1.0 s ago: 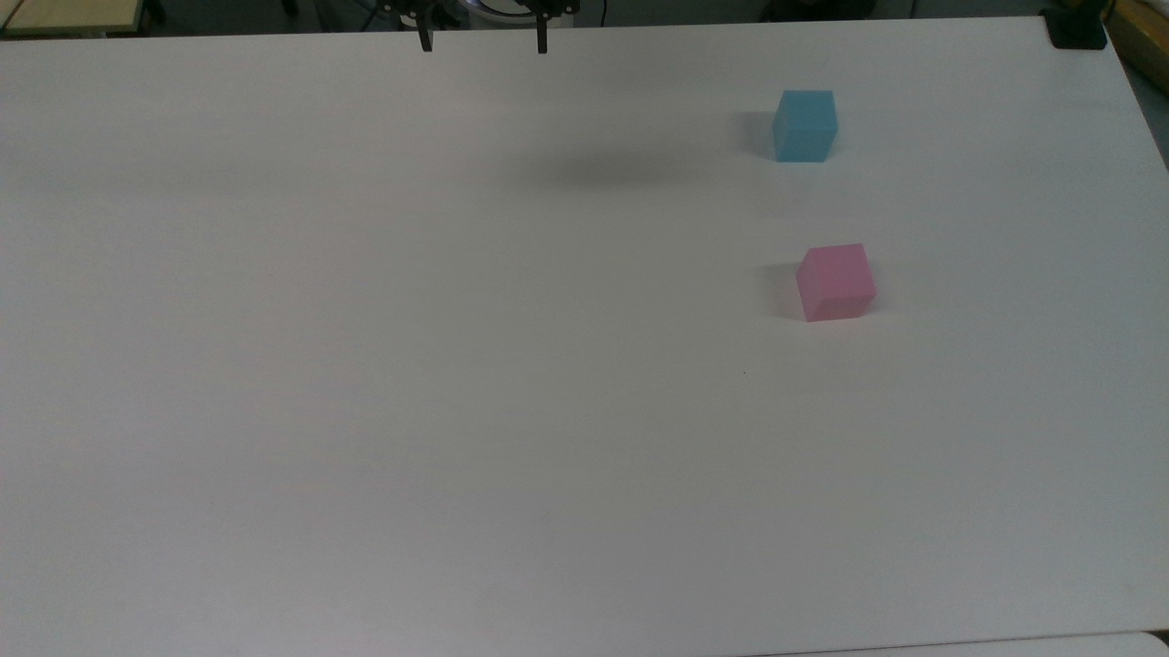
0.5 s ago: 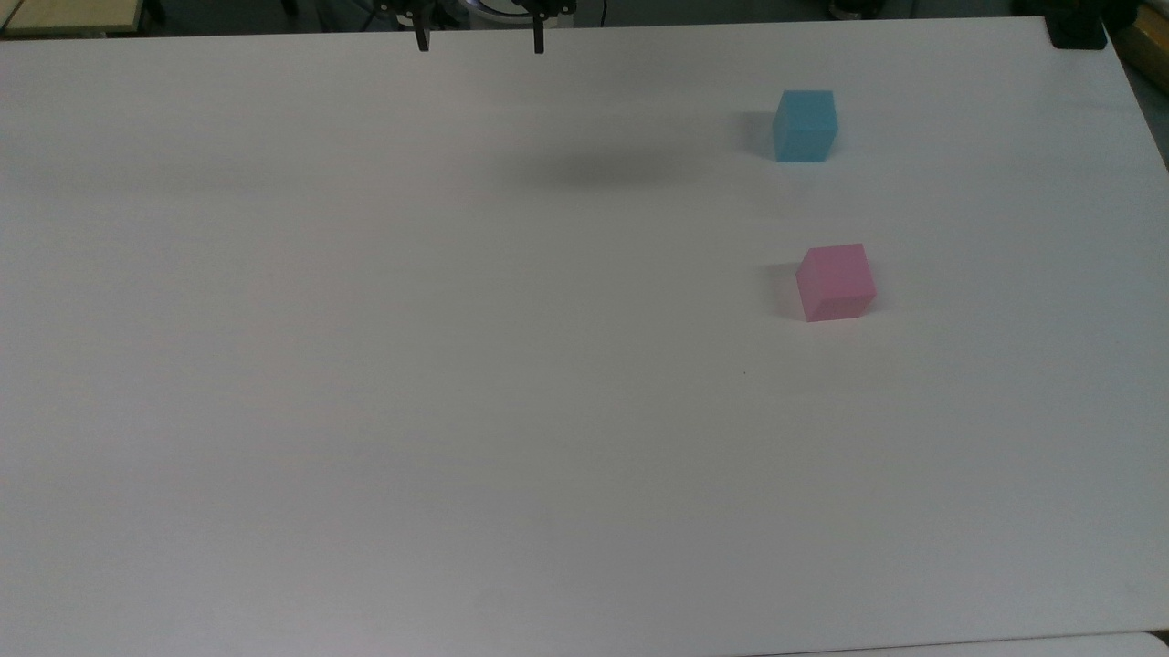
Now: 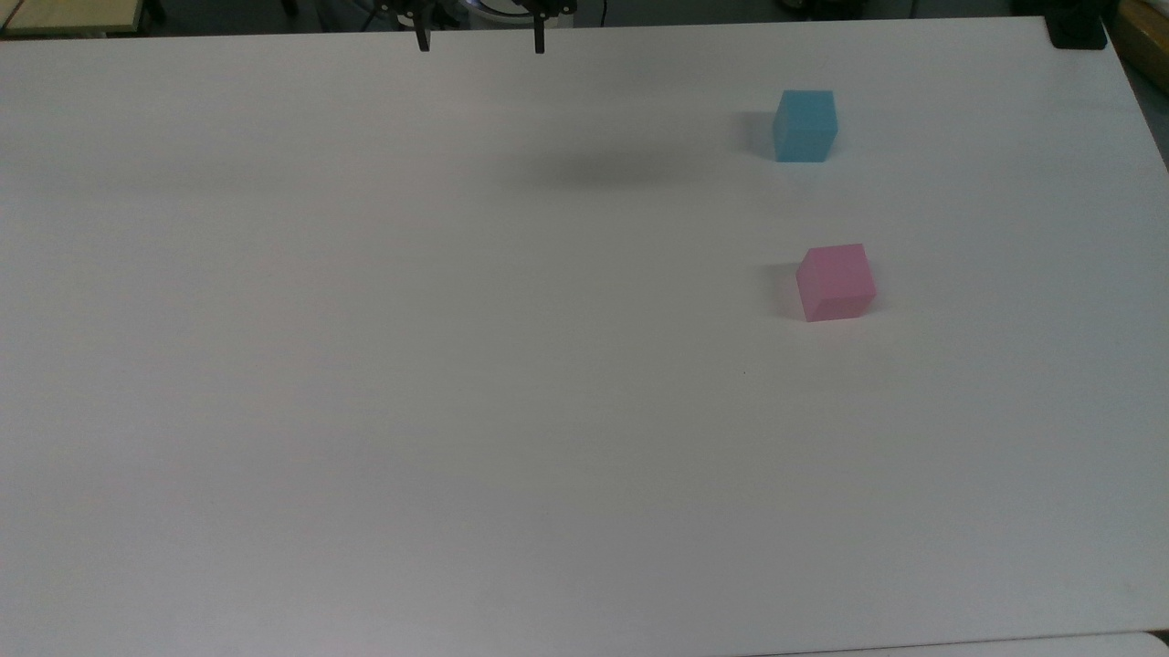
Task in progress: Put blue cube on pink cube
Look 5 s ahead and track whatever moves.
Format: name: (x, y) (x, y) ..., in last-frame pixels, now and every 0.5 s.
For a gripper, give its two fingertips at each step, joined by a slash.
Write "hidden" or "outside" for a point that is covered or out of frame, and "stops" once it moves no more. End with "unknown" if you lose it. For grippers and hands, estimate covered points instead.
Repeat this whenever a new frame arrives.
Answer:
blue cube: (806, 126) (806, 126) (806, 126) (806, 126) (806, 126) (806, 126) (806, 126) (807, 126) (817, 114) (863, 36) (892, 28)
gripper: (430, 48)/(534, 49) (522, 42)/(626, 42) outside outside (830, 21)/(912, 23) (797, 83)/(870, 88) (778, 107)/(846, 113) (787, 124)/(831, 127) (793, 117)/(837, 119) (836, 34)/(887, 36) (864, 11)/(920, 12)

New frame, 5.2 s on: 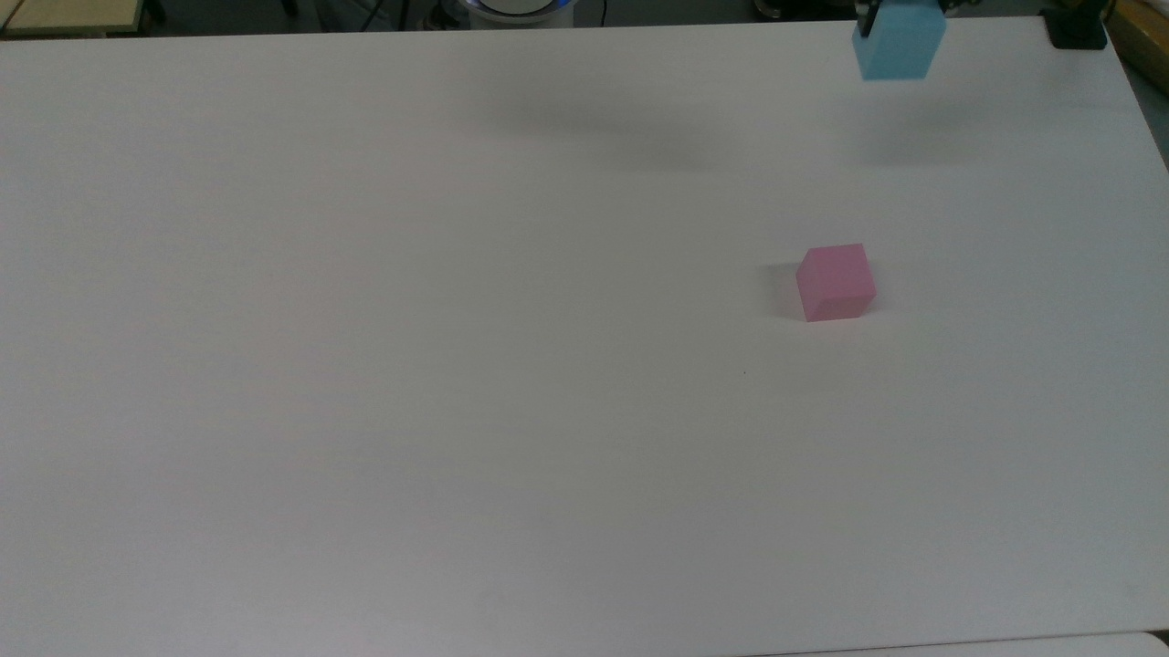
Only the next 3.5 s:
blue cube: (899, 33) (891, 148) (864, 224) (859, 238) (862, 246) (859, 253) stops
gripper: (865, 33)/(922, 34) (861, 153)/(917, 154) (836, 222)/(887, 223) (831, 235)/(880, 234) (835, 246)/(884, 243) (832, 252)/(882, 250) (820, 253)/(892, 249) (829, 178)/(916, 172)

